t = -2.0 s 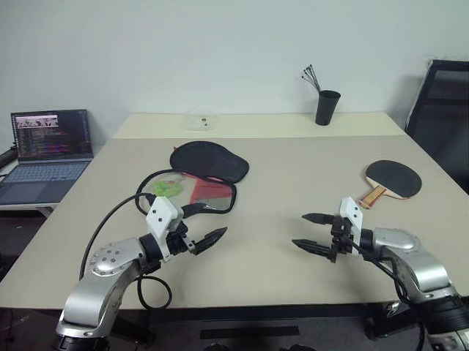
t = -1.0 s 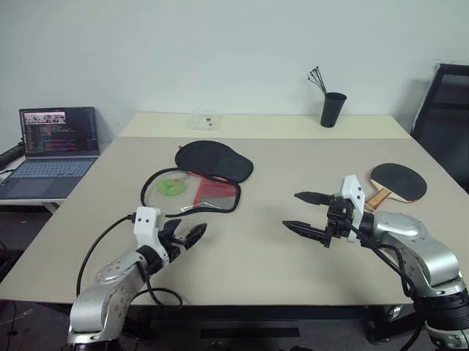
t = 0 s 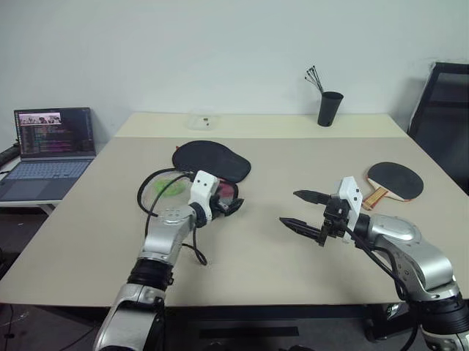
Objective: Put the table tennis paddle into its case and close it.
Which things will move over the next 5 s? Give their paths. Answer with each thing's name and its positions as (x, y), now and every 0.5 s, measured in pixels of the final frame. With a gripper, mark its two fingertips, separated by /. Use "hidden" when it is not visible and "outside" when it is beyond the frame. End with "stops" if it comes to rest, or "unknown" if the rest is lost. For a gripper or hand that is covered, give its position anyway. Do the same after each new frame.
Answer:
black and red paddle case: (199, 178) (199, 178) (206, 179) (240, 186) (273, 203) (272, 201) stops
table tennis paddle: (393, 184) (393, 184) (393, 184) (395, 185) (394, 185) (392, 184) (390, 183) (387, 182) (384, 180) (372, 174) (379, 182)
green zipper charm: (169, 187) (169, 187) (175, 186) (205, 178) (240, 178) stops
left gripper: (222, 187)/(244, 199) (233, 195)/(249, 206) (241, 205)/(246, 208) (251, 219)/(255, 223) (257, 237)/(260, 244) (244, 224)/(248, 243) (232, 212)/(237, 242) (233, 203)/(239, 233) (234, 192)/(240, 222) (238, 191)/(245, 222) (242, 192)/(249, 223)
right gripper: (293, 192)/(279, 219) (292, 193)/(278, 219) (295, 193)/(284, 223) (308, 183)/(295, 214) (318, 178)/(303, 207) (318, 183)/(303, 209) (317, 187)/(302, 211) (345, 189)/(326, 202) (378, 185)/(355, 193) (370, 186)/(361, 192) (391, 199)/(383, 208)

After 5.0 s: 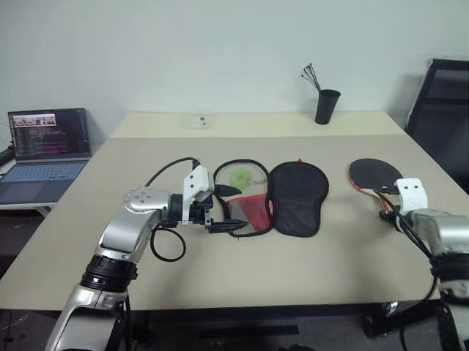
table tennis paddle: (379, 182) (369, 217) (363, 218) (363, 218) (369, 206) (317, 182) (293, 181) (288, 187) (288, 189) (290, 191) (292, 191)
left gripper: (242, 192)/(249, 223) (254, 197)/(259, 228) (252, 200)/(256, 232) (250, 200)/(255, 232) (247, 203)/(253, 235) (247, 205)/(253, 237) (246, 205)/(254, 238) (246, 205)/(254, 238) (246, 205)/(254, 238) (227, 203)/(239, 230) (220, 205)/(224, 215)
right gripper: (391, 199)/(383, 208) (391, 238)/(382, 261) (377, 222)/(366, 249) (369, 212)/(360, 239) (381, 215)/(373, 224) (331, 196)/(322, 201) (305, 192)/(296, 197) (297, 200)/(288, 205) (301, 193)/(283, 200) (301, 172)/(276, 189) (303, 178)/(285, 203)

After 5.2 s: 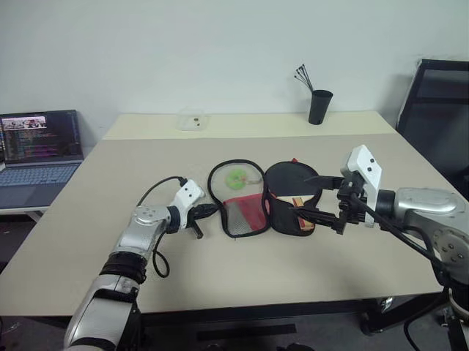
black and red paddle case: (266, 197) (272, 195) (289, 189) (295, 192) (295, 195) (296, 195) (291, 195) (285, 196) (268, 205) (243, 227) (238, 243)
table tennis paddle: (293, 191) (298, 192) (300, 192) (296, 191) (295, 191) (296, 191) (292, 191) (286, 191) (269, 200) (245, 221) (239, 236)
green zipper charm: (237, 179) (241, 179) (243, 178) (238, 179) (237, 179) (238, 179) (234, 179) (229, 180) (220, 183) (202, 192) (193, 205)
left gripper: (218, 206)/(218, 209) (237, 195)/(239, 199) (279, 181)/(280, 184) (288, 193)/(288, 196) (260, 199)/(261, 201) (241, 192)/(241, 194) (240, 190)/(241, 192) (234, 197)/(234, 199) (222, 217)/(222, 219) (217, 232)/(217, 234) (212, 235)/(212, 238)
right gripper: (303, 181)/(289, 209) (307, 182)/(291, 209) (321, 186)/(304, 211) (332, 186)/(311, 206) (336, 181)/(314, 199) (331, 181)/(311, 199) (312, 191)/(300, 204) (298, 202)/(293, 206) (280, 212)/(277, 216) (258, 231)/(255, 235) (253, 247)/(250, 251)

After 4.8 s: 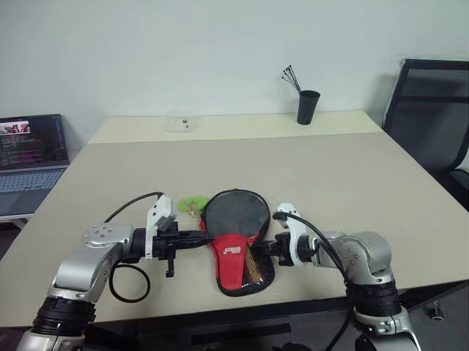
black and red paddle case: (238, 241) (237, 246) (237, 251) (237, 252) (237, 252) (238, 252) stops
table tennis paddle: (240, 235) (239, 239) (239, 243) (239, 243) (239, 243) (240, 243) stops
green zipper charm: (193, 204) (192, 206) (192, 207) (192, 208) (193, 207) (194, 206) (195, 205) (196, 207) (196, 208) (214, 195) (226, 188)
left gripper: (213, 235)/(213, 238) (211, 234)/(211, 236) (209, 232)/(209, 234) (206, 225)/(206, 228) (193, 211)/(195, 214) (178, 193)/(199, 208) (188, 198)/(210, 206) (191, 199)/(207, 204) (199, 200)/(202, 203) (218, 188)/(220, 190) (230, 182)/(232, 184)
right gripper: (253, 245)/(251, 249) (252, 251)/(250, 255) (251, 258)/(249, 262) (263, 234)/(248, 245) (248, 216)/(228, 233) (244, 216)/(222, 233) (244, 216)/(222, 234) (245, 216)/(224, 232) (243, 228)/(223, 246) (250, 227)/(231, 244) (253, 227)/(233, 244)

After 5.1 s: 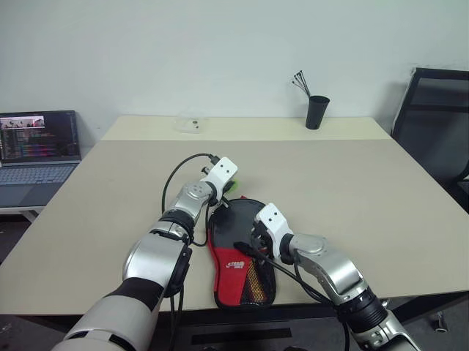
green zipper charm: (228, 186) hidden hidden (290, 204) (285, 202) (284, 202) (284, 201) (282, 201) (283, 200) (286, 200) (295, 221)
left gripper: (232, 181)/(234, 184) (255, 182)/(258, 185) (279, 187)/(281, 190) (285, 188)/(290, 194) (259, 161)/(273, 175) (246, 183)/(257, 201) (247, 193)/(255, 214) (241, 207)/(248, 228) (241, 213)/(248, 234) (246, 213)/(253, 234) (253, 215)/(260, 237)
right gripper: (253, 227)/(234, 244) (251, 227)/(232, 245) (250, 228)/(231, 245) (249, 228)/(230, 245) (246, 225)/(227, 242) (257, 204)/(237, 219) (295, 200)/(279, 214) (290, 200)/(275, 214) (283, 200)/(275, 209) (281, 201)/(278, 206) (291, 223)/(288, 227)

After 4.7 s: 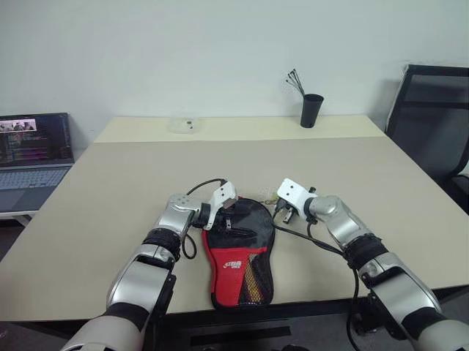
black and red paddle case: (239, 252) (246, 257) (253, 262) (258, 267) (256, 265) (253, 264) (249, 264) (248, 265) (249, 264) (249, 263) (250, 254)
table tennis paddle: (241, 244) (248, 249) (255, 253) (260, 258) (258, 257) (255, 255) (251, 256) (250, 256) (251, 255) (251, 254) (252, 246)
green zipper charm: (287, 200) (300, 235) (313, 270) (316, 305) (307, 331) (299, 337) (295, 325) (272, 321) (280, 320) (284, 324) (276, 328)
left gripper: (249, 213)/(257, 234) (256, 217)/(262, 239) (263, 221)/(267, 244) (266, 223)/(270, 246) (265, 222)/(269, 245) (263, 221)/(267, 244) (246, 208)/(251, 230) (220, 203)/(231, 222) (214, 206)/(227, 225) stops
right gripper: (282, 201)/(278, 205) (298, 237)/(294, 241) (313, 273)/(309, 277) (322, 304)/(317, 310) (319, 310)/(307, 323) (311, 284)/(298, 302) (295, 220)/(285, 233) (275, 204)/(265, 212) (264, 206)/(257, 212) (262, 206)/(259, 210) (265, 201)/(263, 204)

